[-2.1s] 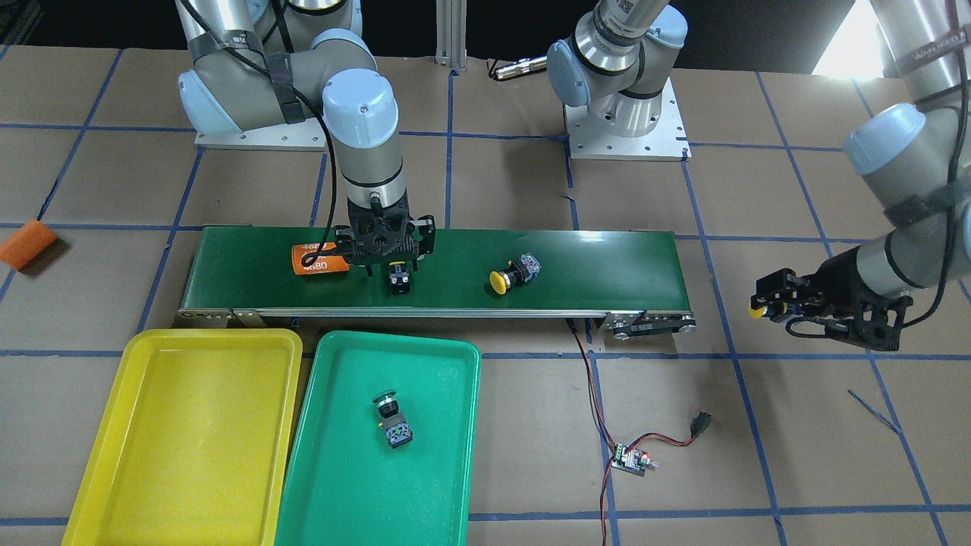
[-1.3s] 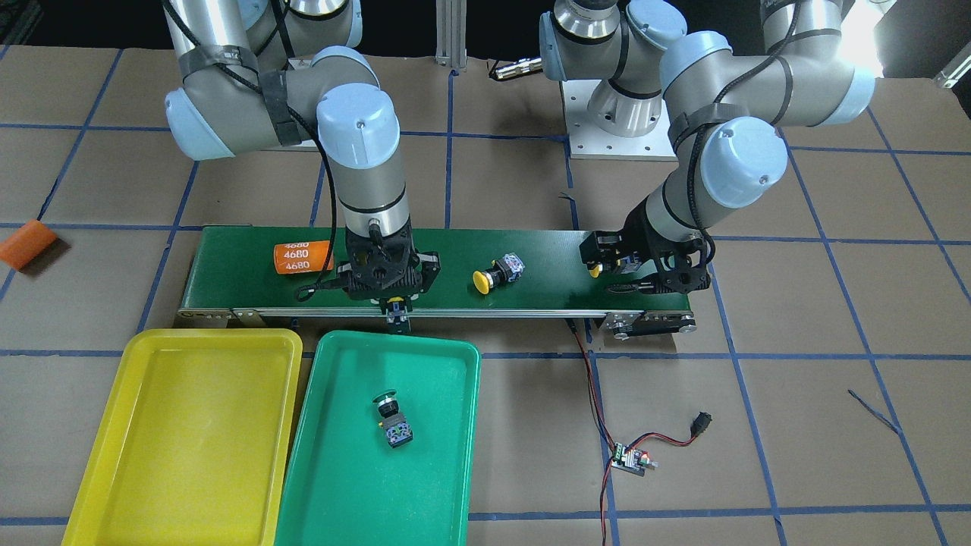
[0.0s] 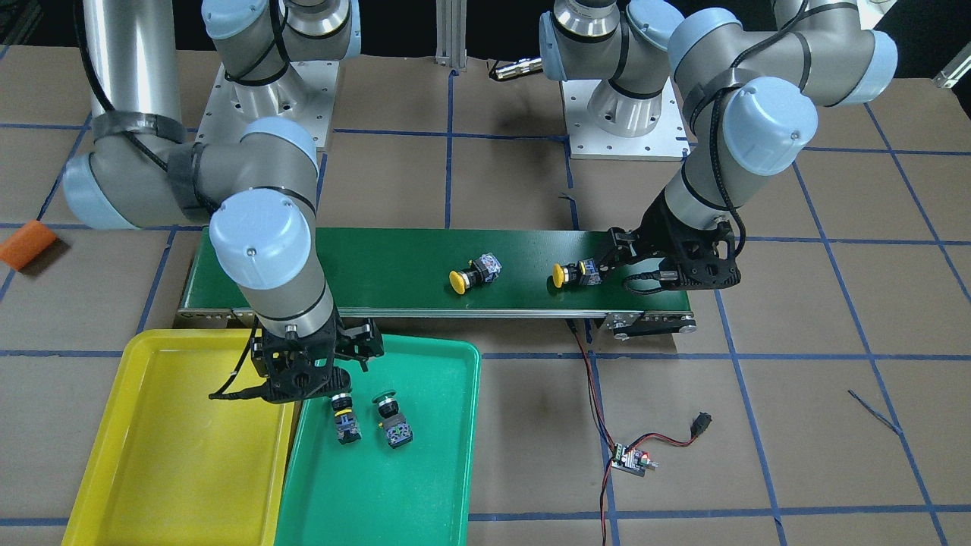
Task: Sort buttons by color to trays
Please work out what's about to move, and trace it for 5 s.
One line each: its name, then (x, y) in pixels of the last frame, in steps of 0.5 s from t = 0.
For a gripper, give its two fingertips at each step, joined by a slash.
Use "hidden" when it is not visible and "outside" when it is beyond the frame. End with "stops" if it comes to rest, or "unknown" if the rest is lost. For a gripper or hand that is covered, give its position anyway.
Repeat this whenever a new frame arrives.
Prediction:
yellow-capped push button: (475, 273) (467, 273) (458, 273) (449, 273) (440, 273) (430, 273) (421, 273) (414, 272) (408, 272) (391, 277) (372, 283)
yellow-capped push button: (578, 273) (570, 273) (561, 273) (552, 273) (543, 273) (534, 273) (525, 273) (515, 273) (505, 273) (495, 273) (485, 273)
orange cylinder with white print: hidden hidden hidden (252, 256) (242, 256) (232, 256) (222, 255) (211, 255) (201, 255) (171, 271) (138, 291)
robot's left gripper: (658, 271)/(602, 273) (694, 231)/(628, 229) (710, 211)/(641, 209) (718, 214)/(648, 212) (713, 218)/(642, 216) stops
robot's right gripper: (363, 365)/(300, 377) (345, 259)/(289, 290) (335, 218)/(311, 259) (332, 218)/(323, 261) (335, 219)/(333, 262) (335, 231)/(334, 275) (356, 234)/(361, 277) (378, 236)/(390, 278) (388, 249)/(401, 292) (392, 247)/(406, 288) (379, 265)/(385, 284)

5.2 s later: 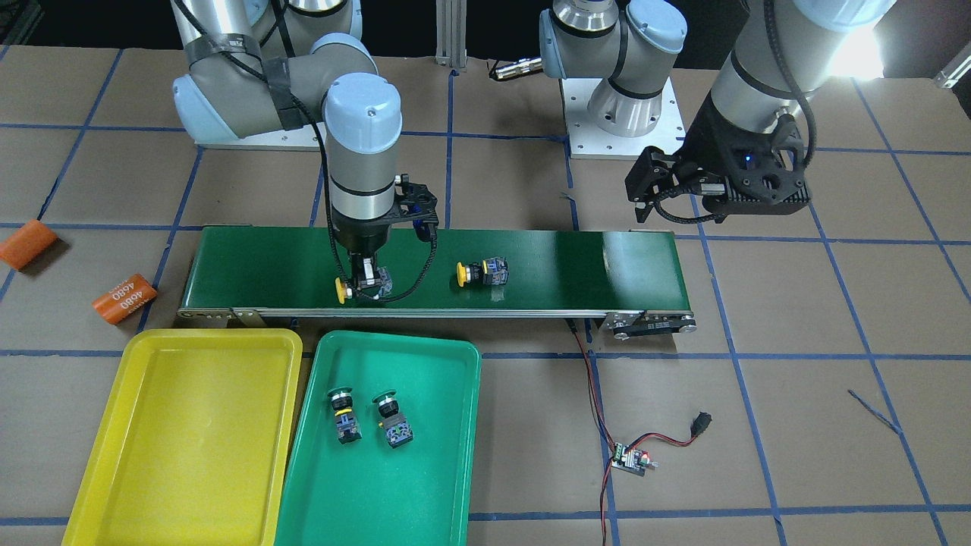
yellow-capped push button: (364, 285) (256, 343) (206, 368) (194, 372) stops
yellow-capped push button: (481, 273) (472, 273) (462, 273) (452, 273) (441, 273) (431, 273) (421, 272) (411, 272) (402, 269) (366, 292) (308, 336)
orange cylinder with white print: (124, 299) (116, 289) hidden hidden (106, 276) stops
robot's right gripper: (359, 279)/(363, 298) (257, 332)/(250, 354) (199, 357)/(187, 380) (212, 336)/(184, 388) (275, 275)/(260, 328) (339, 232)/(334, 279) (368, 230)/(368, 276) (391, 241)/(393, 284) (390, 242)/(392, 281) (378, 266)/(379, 284) (288, 320)/(284, 338)

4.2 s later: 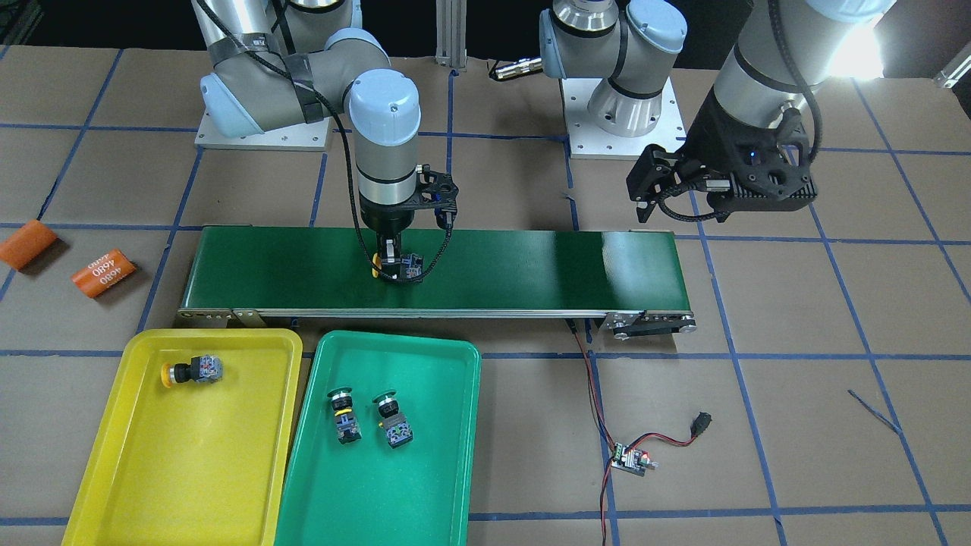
yellow-capped push button: (398, 267) (340, 312) (282, 356) (235, 393) stops
robot's right gripper: (388, 250)/(389, 279) (356, 286)/(354, 302) (250, 344)/(244, 363) (244, 342)/(228, 386) (252, 277)/(235, 328) (247, 187)/(223, 248) (264, 161)/(196, 203) (270, 171)/(189, 176) stops

